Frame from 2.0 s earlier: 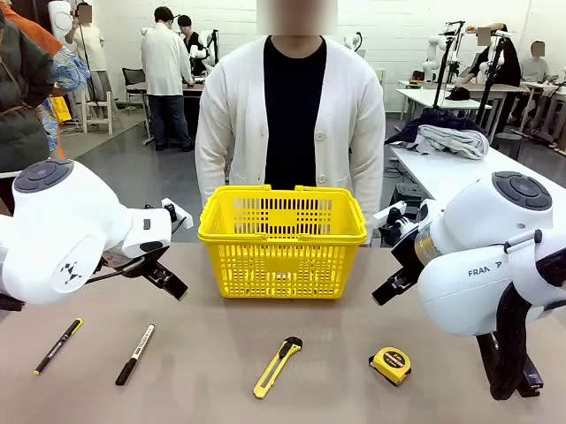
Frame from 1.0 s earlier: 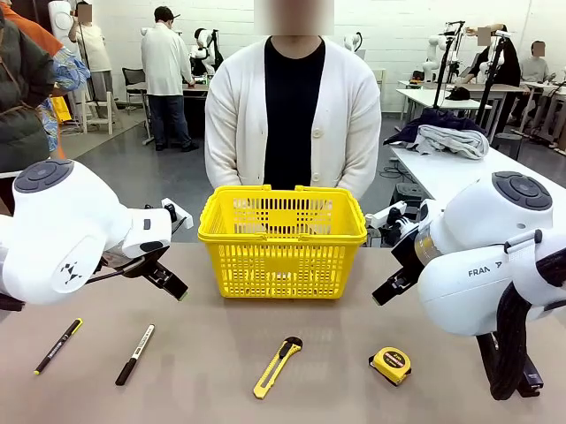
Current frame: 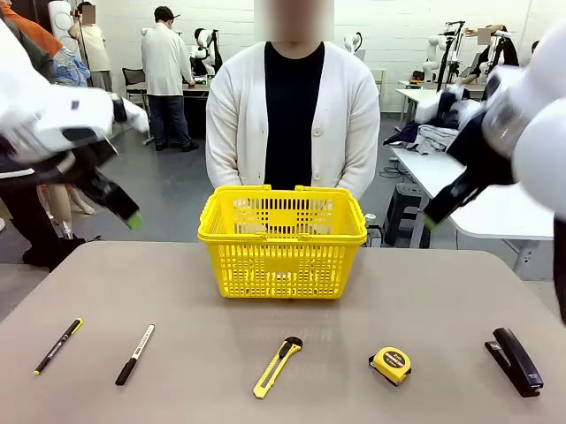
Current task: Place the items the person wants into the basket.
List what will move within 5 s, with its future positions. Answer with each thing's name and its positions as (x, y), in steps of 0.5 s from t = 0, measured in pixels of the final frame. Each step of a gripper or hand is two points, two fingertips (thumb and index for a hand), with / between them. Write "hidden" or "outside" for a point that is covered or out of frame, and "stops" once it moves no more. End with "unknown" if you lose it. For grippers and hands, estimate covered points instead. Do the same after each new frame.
hand on the left: outside outside outside outside outside outside outside outside (206, 203)/(201, 218) (155, 243)/(136, 263) (115, 275)/(85, 299)
robot's left gripper: (135, 220)/(103, 197) (130, 209)/(98, 186) (81, 189)/(76, 175) (5, 190)/(9, 180) outside outside stops
robot's right gripper: (466, 192)/(428, 219) (473, 179)/(433, 207) (505, 177)/(483, 199) outside outside outside stops

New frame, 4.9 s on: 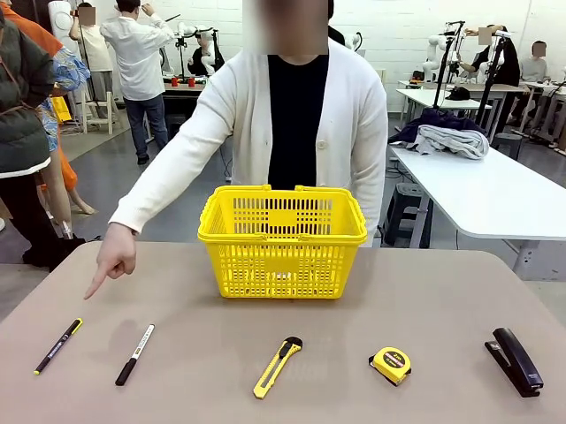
robot's left gripper: outside (1, 219)/outside (24, 286)/(6, 259) (58, 311)/(33, 295) (66, 309)/(39, 294) (67, 315)/(41, 297) (79, 328)/(51, 311) (77, 341)/(43, 331) (76, 341)/(50, 334) (67, 341)/(58, 339) (65, 341)/(61, 340)

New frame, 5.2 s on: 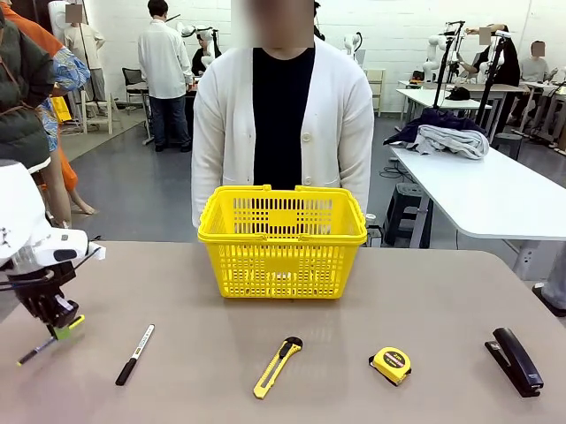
black and yellow highlighter: (51, 341) (4, 251) (2, 223) (2, 220) (35, 202) (128, 166) (211, 164) (244, 193) (259, 206) (262, 207) (264, 217)
robot's left gripper: (61, 334)/(57, 332) outside outside outside outside (146, 159)/(147, 156) (224, 169)/(225, 166) (253, 202)/(254, 200) (269, 211)/(268, 208) (269, 211)/(269, 209) (269, 221)/(269, 219)

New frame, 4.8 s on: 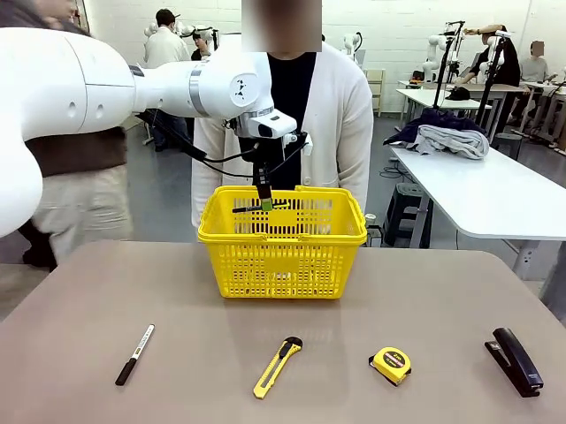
black and yellow highlighter: (262, 207) (266, 233) (270, 250) (272, 262) (272, 279) stops
robot's left gripper: (269, 212)/(268, 210) (272, 245)/(272, 243) (278, 255)/(278, 242) (279, 254)/(279, 240) (279, 253)/(279, 239) (275, 232)/(275, 217) (217, 206)/(218, 191) (172, 220)/(169, 197) (209, 229)/(202, 207) stops

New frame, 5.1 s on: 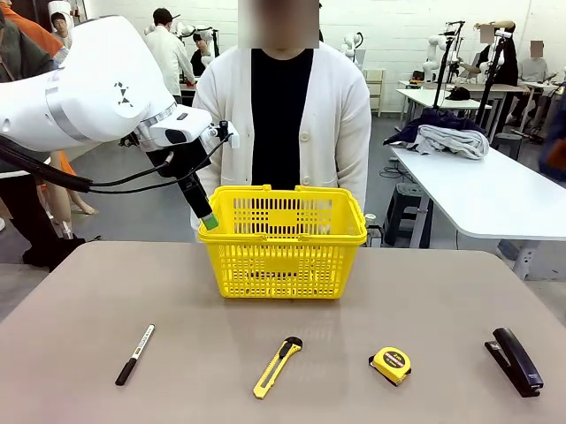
hand on the left: outside outside outside outside outside outside outside (208, 203)/(202, 220) (164, 275)/(143, 310) (168, 276)/(145, 310) (170, 279)/(148, 313)
robot's left gripper: (213, 227)/(205, 206) (129, 189)/(134, 171) (12, 190)/(28, 172) (16, 204)/(31, 185) (11, 221)/(31, 200) stops

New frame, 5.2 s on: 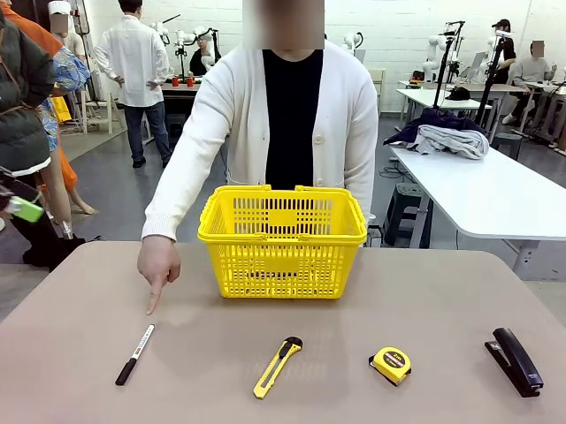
hand on the left: (171, 280)/(149, 314) (174, 284)/(152, 316) (174, 284)/(152, 317) (174, 285)/(152, 317) (186, 258)/(171, 282) (203, 223)/(197, 235) outside outside outside outside outside
robot's left gripper: (41, 216)/(40, 199) (85, 275)/(52, 259) (127, 293)/(87, 286) (145, 300)/(103, 295) (144, 302)/(102, 296) (143, 338)/(98, 328) (161, 351)/(115, 346) (163, 359)/(118, 354) (139, 360)/(137, 360) stops

